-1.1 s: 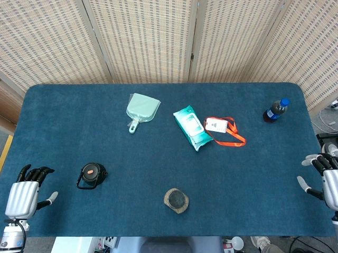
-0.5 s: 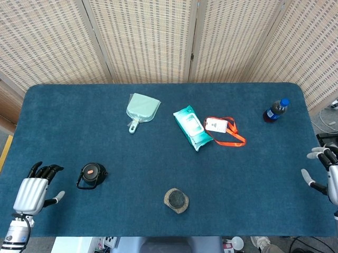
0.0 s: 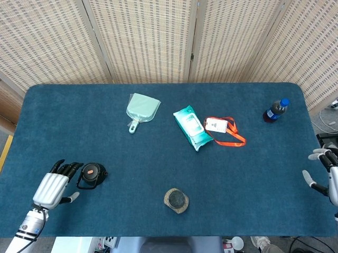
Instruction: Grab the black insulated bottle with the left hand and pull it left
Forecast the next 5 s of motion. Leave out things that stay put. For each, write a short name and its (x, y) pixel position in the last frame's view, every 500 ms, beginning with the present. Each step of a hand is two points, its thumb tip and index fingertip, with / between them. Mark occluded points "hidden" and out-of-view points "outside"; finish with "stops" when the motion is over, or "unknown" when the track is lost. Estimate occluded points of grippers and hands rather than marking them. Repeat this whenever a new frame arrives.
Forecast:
black kettle-shaped bottle with handle: (93, 175) (93, 175) (93, 171) (94, 162) (94, 159) (94, 159) (94, 160) (93, 161) (93, 162) (94, 164) (94, 166)
left robot hand: (78, 193)/(83, 164) (86, 192)/(94, 160) (86, 186)/(94, 154) (83, 176)/(89, 145) (82, 178)/(86, 151) (84, 184)/(88, 160) (87, 186)/(92, 166) (86, 184)/(89, 164) (86, 186)/(89, 168) (87, 188)/(90, 171) (90, 191)/(91, 174)
right robot hand: (304, 171)/(309, 158) (307, 173)/(312, 159) (307, 173)/(312, 159) (307, 174)/(312, 160) (305, 172)/(311, 158) (306, 172)/(311, 158) (308, 173)/(313, 160) (307, 173)/(313, 160) (307, 174)/(313, 160) (309, 175)/(314, 162) (309, 176)/(315, 162)

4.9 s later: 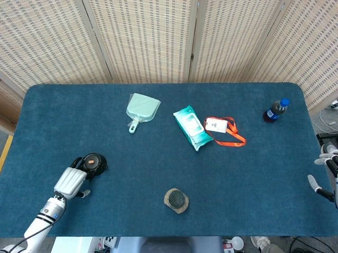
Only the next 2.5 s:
black kettle-shaped bottle with handle: (94, 165) (94, 168) (92, 172) (85, 184) (74, 176) (73, 174)
left robot hand: (89, 191)/(91, 173) (91, 193)/(92, 177) (94, 189)/(89, 173) (96, 182)/(82, 173) (82, 176)/(69, 166) (77, 171)/(67, 164)

